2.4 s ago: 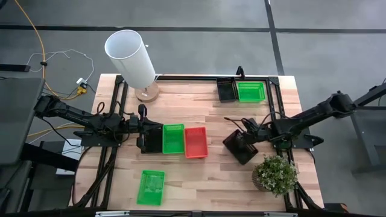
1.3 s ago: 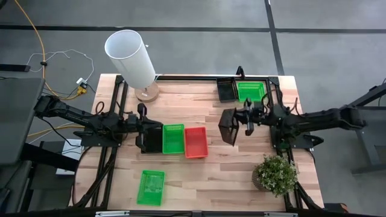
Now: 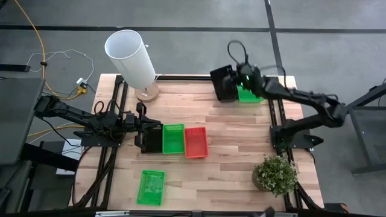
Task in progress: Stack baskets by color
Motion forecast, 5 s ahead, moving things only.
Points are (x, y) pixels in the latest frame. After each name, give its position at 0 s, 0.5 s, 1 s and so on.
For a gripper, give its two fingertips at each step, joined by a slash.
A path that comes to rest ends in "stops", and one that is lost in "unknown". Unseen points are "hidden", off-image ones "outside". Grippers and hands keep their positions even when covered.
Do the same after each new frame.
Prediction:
robot's left gripper: (160, 123)/(160, 123) (160, 123)/(160, 123) (160, 123)/(160, 123) (160, 123)/(160, 123) (161, 123)/(161, 123) (161, 123)/(161, 123) (161, 123)/(161, 123) (161, 124)/(161, 124) (161, 124)/(161, 124) (161, 124)/(161, 124) (162, 124)/(162, 132)
robot's right gripper: (229, 72)/(229, 72) (232, 76)/(232, 76) (233, 80)/(233, 80) (233, 81)/(233, 81) (233, 82)/(235, 82) (232, 84)/(239, 81) (227, 112)/(228, 106) (227, 123)/(227, 115) (227, 120)/(227, 118) stops

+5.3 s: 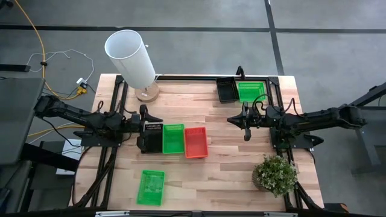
black plastic basket: (152, 139) (152, 139) (152, 139) (152, 139) (151, 140) (149, 129) (169, 125) (174, 124) (174, 122) (192, 107) (220, 91)
robot's left gripper: (163, 121)/(163, 131) (146, 134)/(150, 141) (136, 137)/(142, 143) (140, 137)/(145, 143) (141, 137)/(144, 139) (140, 124)/(140, 124) (164, 113)/(164, 113) (170, 113)/(170, 113) (170, 113)/(170, 113) (182, 98)/(182, 98) (213, 84)/(213, 84)
robot's right gripper: (227, 120)/(227, 120) (227, 120)/(227, 120) (226, 120)/(226, 120) (226, 121)/(226, 121) (226, 121)/(226, 121) (226, 121)/(226, 121) (226, 121)/(226, 121) (227, 120)/(227, 120) (227, 120)/(227, 120) (231, 115)/(231, 115) (235, 113)/(235, 113)

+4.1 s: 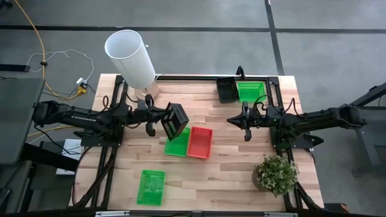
black plastic basket: (174, 121) (196, 104) (226, 88) (227, 86) (227, 85) (226, 87) (226, 88) (227, 90) stops
robot's left gripper: (170, 111)/(170, 111) (188, 95)/(188, 95) (219, 84)/(219, 84) (223, 81)/(223, 81) (218, 85)/(218, 85) (217, 86)/(217, 86) (217, 86)/(217, 86) (218, 86)/(222, 86) (220, 86)/(226, 86) (207, 79)/(214, 81) (200, 78)/(205, 85)
robot's right gripper: (227, 120)/(227, 120) (233, 114)/(233, 114) (235, 113)/(235, 113) (235, 114)/(235, 114) (235, 117)/(235, 117) stops

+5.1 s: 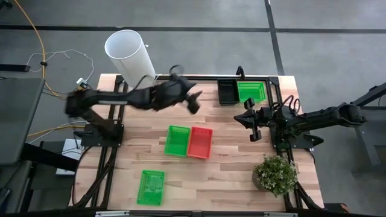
green plastic basket: (251, 92) (251, 92) (251, 92) (251, 92) (251, 92) (251, 92) (251, 92) (251, 92) (251, 93) (255, 92) (246, 99)
robot's left gripper: (197, 84)/(202, 91) (176, 108)/(178, 117) (171, 114)/(171, 124) (169, 118)/(169, 119) (165, 123)/(165, 123) stops
robot's right gripper: (234, 117)/(234, 117) (232, 117)/(232, 117) (229, 120)/(229, 120) (227, 125)/(227, 125) (227, 125)/(227, 125) (227, 125)/(227, 125) (230, 102)/(230, 102) (246, 102)/(250, 96) (247, 104)/(250, 98) (251, 102)/(251, 102) (242, 87)/(242, 87)

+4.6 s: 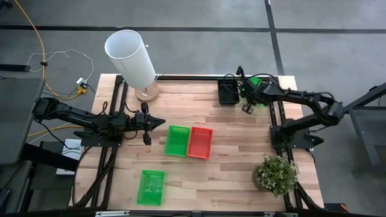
green plastic basket: (256, 92) (243, 101) (230, 110) (217, 119) (201, 125) (186, 132) (177, 137) (179, 139) stops
robot's right gripper: (251, 99)/(251, 99) (238, 92)/(238, 92) (224, 125)/(224, 125) (218, 129)/(218, 129) (190, 151)/(190, 151) (184, 149)/(184, 149) (189, 145)/(189, 145) (190, 146)/(190, 146) (189, 147)/(185, 145) (196, 141)/(190, 138) (207, 141)/(204, 134)

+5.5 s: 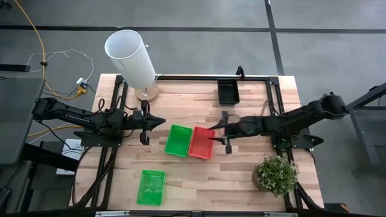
robot's left gripper: (165, 120)/(165, 120) (165, 120)/(165, 120) (165, 121)/(165, 121) (165, 121)/(165, 121) (165, 121)/(165, 121) (165, 120)/(165, 121) (167, 123)/(165, 134) (154, 152)/(151, 163) (153, 167)/(149, 178) (154, 169)/(152, 174) (152, 173)/(152, 173)
robot's right gripper: (208, 138)/(207, 131) (210, 131)/(210, 124) (210, 125)/(210, 125) (210, 125)/(210, 125) (210, 126)/(210, 126) (210, 126)/(210, 126) (210, 127)/(210, 127) (210, 127)/(210, 127) (210, 127)/(210, 127) (210, 126)/(210, 126) (210, 124)/(210, 124)

